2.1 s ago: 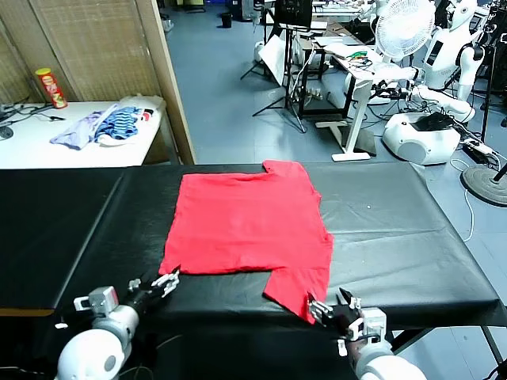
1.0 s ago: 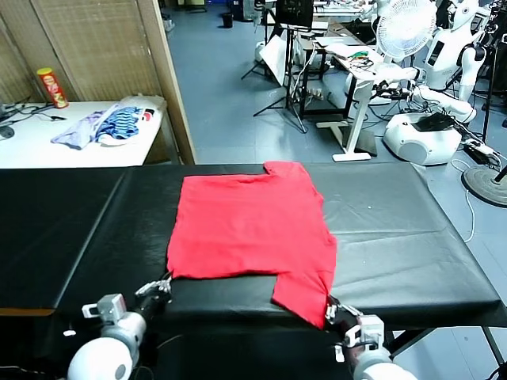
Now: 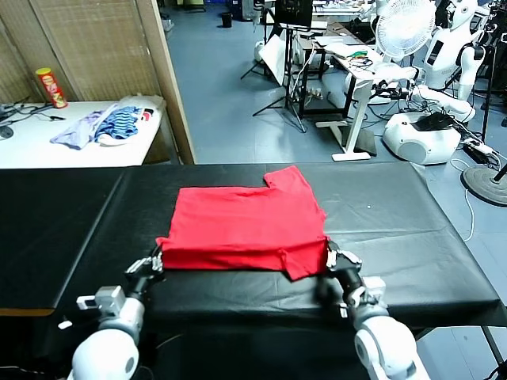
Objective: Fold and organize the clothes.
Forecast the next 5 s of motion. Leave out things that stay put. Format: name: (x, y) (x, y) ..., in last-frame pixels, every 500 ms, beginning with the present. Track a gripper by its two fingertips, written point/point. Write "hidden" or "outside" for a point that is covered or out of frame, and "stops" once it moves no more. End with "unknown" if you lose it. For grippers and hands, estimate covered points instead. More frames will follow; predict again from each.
red T-shirt: (248, 226) (248, 225) (248, 225) (247, 226) (245, 240) (240, 254) stops
robot's left gripper: (161, 244)/(164, 244) (151, 244)/(173, 243) (150, 258)/(178, 255) (166, 261)/(168, 260) (156, 272)/(159, 272) (143, 294)/(157, 294) (127, 267)/(163, 269) (157, 214)/(184, 212) (165, 210)/(189, 207) (175, 213)/(177, 213) (168, 203)/(171, 202)
robot's right gripper: (321, 231)/(319, 231) (336, 237)/(308, 243) (332, 259)/(311, 263) (325, 262)/(323, 262) (331, 285)/(328, 285) (336, 287)/(317, 292) (352, 226)/(321, 231) (325, 194)/(300, 197) (312, 198)/(292, 199) (298, 196)/(296, 196) (299, 190)/(297, 190)

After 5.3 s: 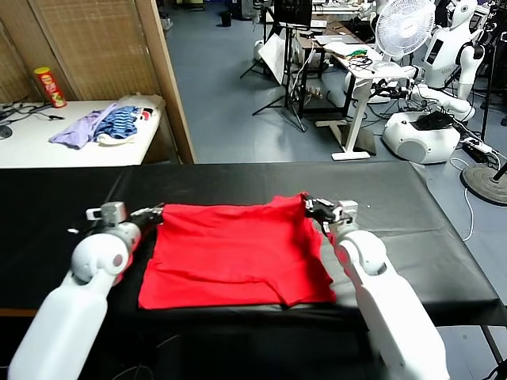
red T-shirt: (237, 256) (236, 265) (236, 272) (236, 273) (236, 273) (236, 273) (235, 271) (233, 268) (227, 268) (221, 267) (199, 265)
robot's left gripper: (165, 205)/(167, 205) (150, 225)/(152, 225) (143, 262)/(146, 262) (138, 274)/(159, 275) (146, 241)/(175, 239) (158, 244)/(169, 243) (150, 239)/(153, 239) (137, 237)/(162, 236) (141, 260)/(169, 255) (159, 265)/(162, 265) (103, 249)/(106, 250)
robot's right gripper: (307, 195)/(305, 196) (311, 224)/(309, 225) (317, 254)/(315, 254) (339, 249)/(315, 254) (329, 225)/(302, 229) (317, 232)/(295, 234) (313, 233)/(311, 233) (330, 228)/(304, 230) (331, 228)/(301, 231) stops

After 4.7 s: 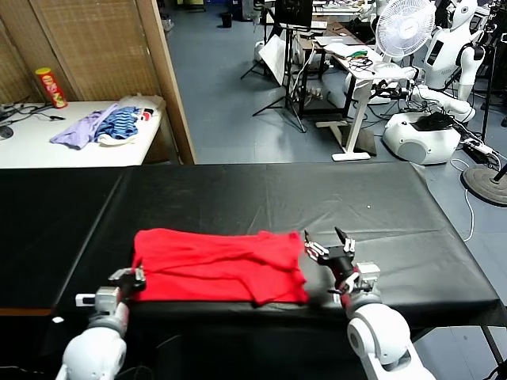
red T-shirt: (219, 267) (187, 263) (208, 262) (219, 262) (225, 263) (231, 264) (227, 264) (227, 264) (227, 264) (229, 265) (235, 268)
robot's left gripper: (147, 260)/(150, 260) (100, 244)/(104, 245) (204, 242)/(207, 242) (237, 249)/(240, 249) (255, 249)/(276, 246) (192, 230)/(222, 231) (175, 238)/(205, 238) (168, 243)/(199, 243) (167, 245)/(198, 244) (167, 244)/(198, 243) (169, 250)/(197, 244)
robot's right gripper: (335, 227)/(305, 229) (337, 228)/(306, 230) (349, 234)/(318, 235) (346, 236)/(315, 237) (336, 230)/(306, 234) (280, 236)/(252, 247) (269, 261)/(240, 274) (261, 276)/(237, 299) (248, 286)/(242, 293) (263, 286)/(261, 288) (285, 270)/(263, 280)

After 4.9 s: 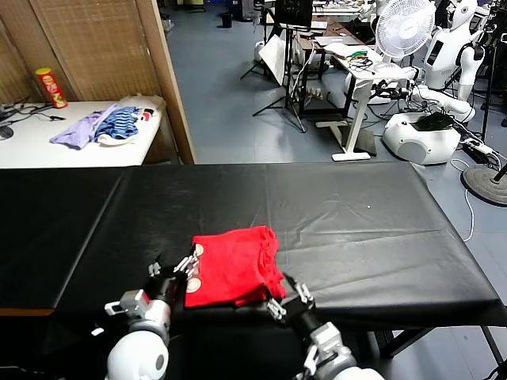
red T-shirt: (235, 268) (235, 268) (237, 267) (208, 259) (132, 248) (159, 251) (182, 254) (198, 255) (212, 256) (221, 256) (228, 256)
robot's left gripper: (170, 247)/(199, 244) (187, 263)/(207, 250) (197, 270)/(206, 262) (184, 256)/(187, 256) (114, 235)/(117, 236) (158, 233)/(161, 234) (237, 241)/(256, 247) (217, 228)/(249, 237) (194, 232)/(227, 240) (175, 241)/(207, 245) (153, 269)/(188, 272)
robot's right gripper: (277, 277)/(262, 286) (303, 253)/(271, 261) (304, 251)/(272, 258) (323, 256)/(290, 262) (325, 254)/(292, 260) (324, 260)/(292, 266) (295, 268)/(266, 279) (255, 268)/(228, 273) (247, 257)/(244, 258) (294, 244)/(272, 254) (324, 254)/(291, 264)

